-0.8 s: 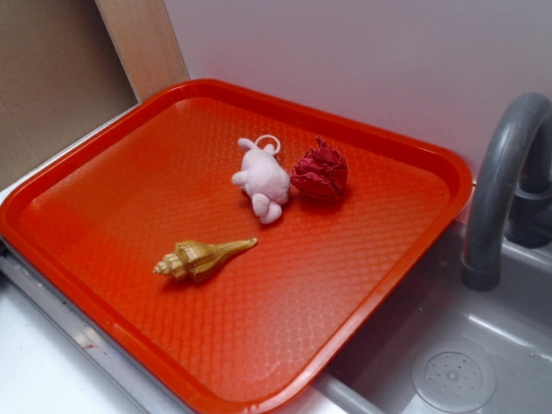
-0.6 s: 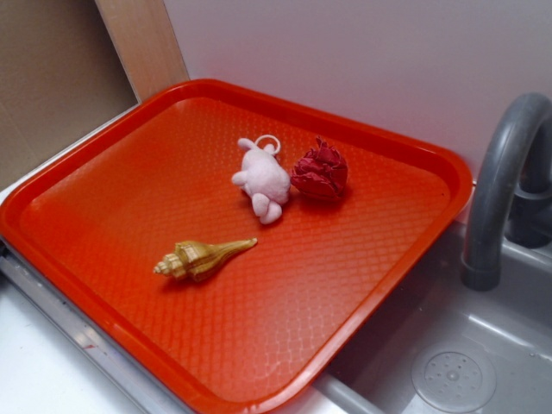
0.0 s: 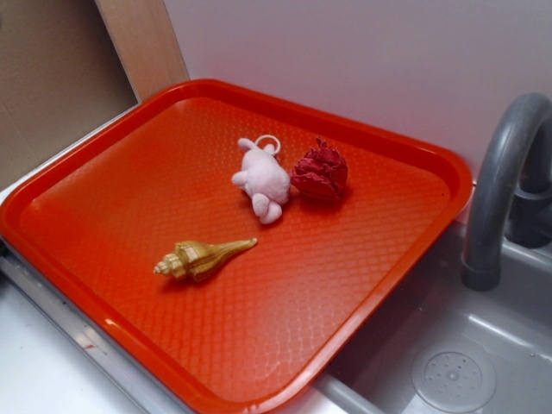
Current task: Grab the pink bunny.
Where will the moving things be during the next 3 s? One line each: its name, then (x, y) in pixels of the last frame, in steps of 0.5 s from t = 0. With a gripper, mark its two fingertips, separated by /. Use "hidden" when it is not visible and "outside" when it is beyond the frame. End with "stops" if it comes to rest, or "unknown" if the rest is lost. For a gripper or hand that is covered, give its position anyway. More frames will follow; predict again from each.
pink plush bunny: (262, 179) (262, 179) (262, 179) (265, 179) (279, 177) (214, 143) (109, 48)
crumpled red paper ball: (320, 172) (320, 172) (320, 172) (325, 175) (353, 191) stops
robot's right gripper: outside (46, 53)/(113, 40) (148, 101)/(213, 78) (220, 166)/(281, 152) (262, 176)/(314, 169) (219, 152)/(259, 155) (116, 38)/(146, 41)

